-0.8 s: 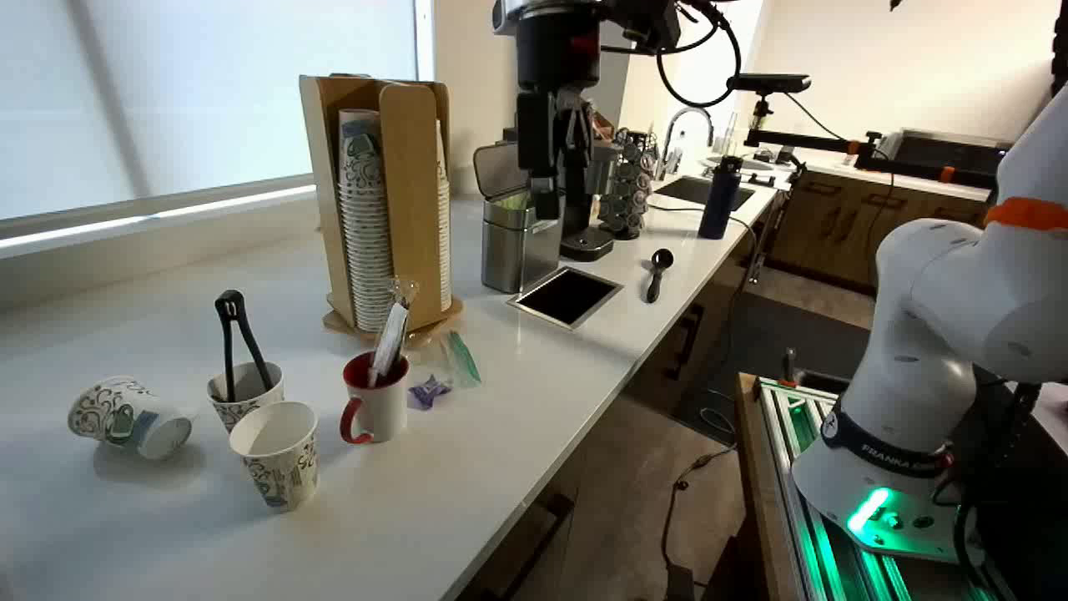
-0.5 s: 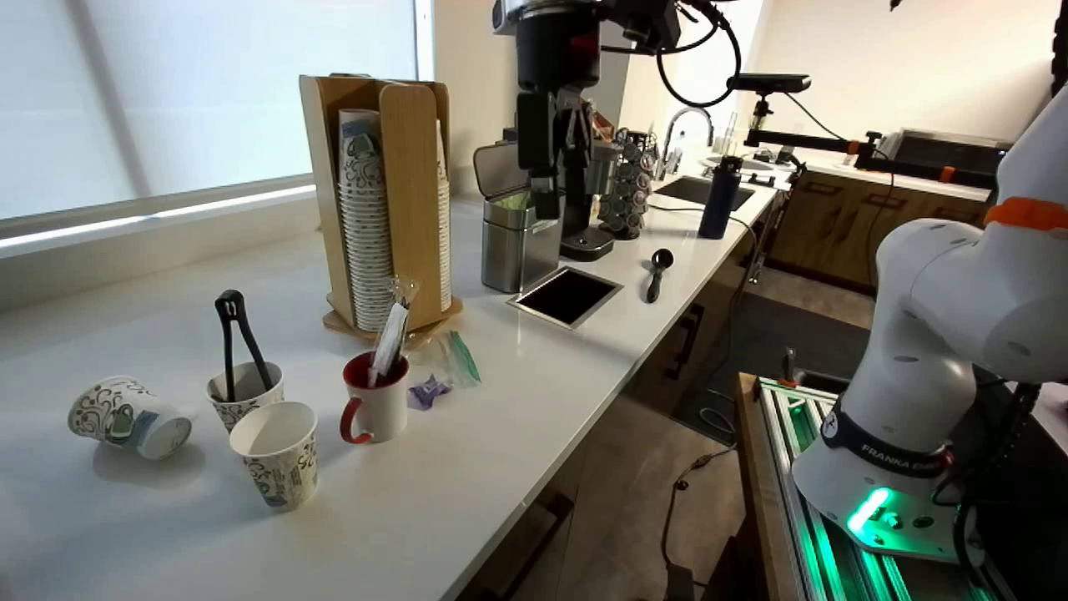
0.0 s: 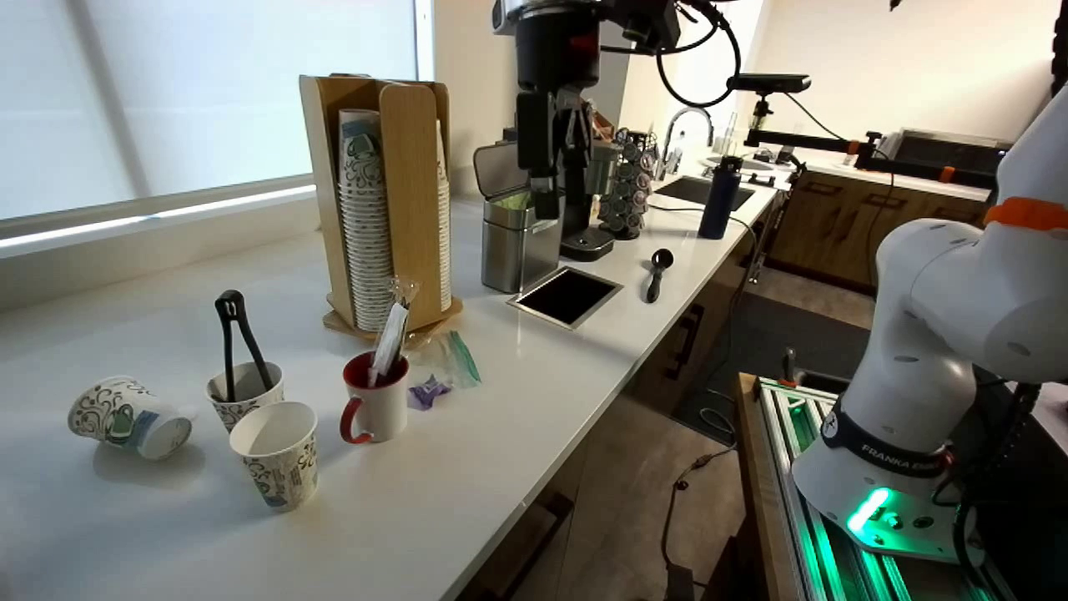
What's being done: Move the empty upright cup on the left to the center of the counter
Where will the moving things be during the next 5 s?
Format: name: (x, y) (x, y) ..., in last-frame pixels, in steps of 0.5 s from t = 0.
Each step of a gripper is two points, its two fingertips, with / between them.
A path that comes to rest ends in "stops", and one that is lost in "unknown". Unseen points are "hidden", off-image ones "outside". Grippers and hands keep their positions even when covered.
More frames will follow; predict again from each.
gripper: (574, 205)/(549, 219) (498, 212)/(457, 216) (475, 220)/(431, 223) (439, 234)/(390, 243) (399, 281)/(347, 303) (393, 291)/(342, 314) (369, 340)/(318, 371) (341, 347)/(286, 377) (317, 389)/(260, 427) (312, 394)/(259, 427) (309, 411)/(283, 428)

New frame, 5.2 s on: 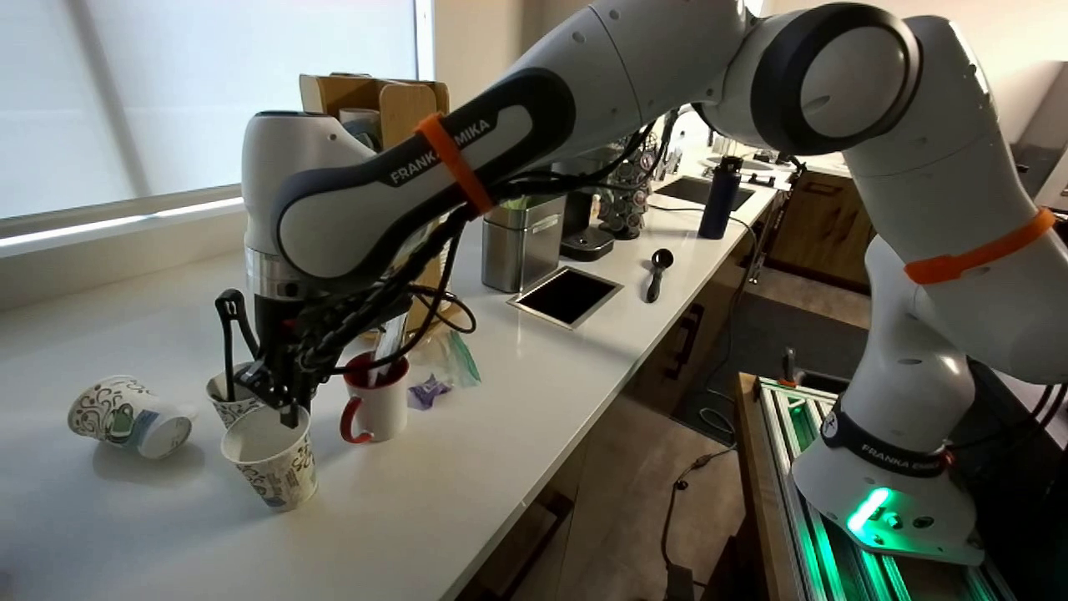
patterned paper cup: (272, 457) (267, 442) (285, 346) (323, 270) (402, 245) (442, 247) (480, 250) (504, 261) (522, 278) (528, 292) (532, 297)
gripper: (303, 416)/(291, 423) (301, 404)/(299, 406) (299, 316)/(296, 317) (381, 242)/(379, 242) (435, 235)/(432, 235) (457, 213)/(455, 212) (512, 250)/(510, 249) (526, 254)/(524, 253) (549, 276)/(547, 275) (552, 286)/(550, 285) (558, 295)/(556, 294)

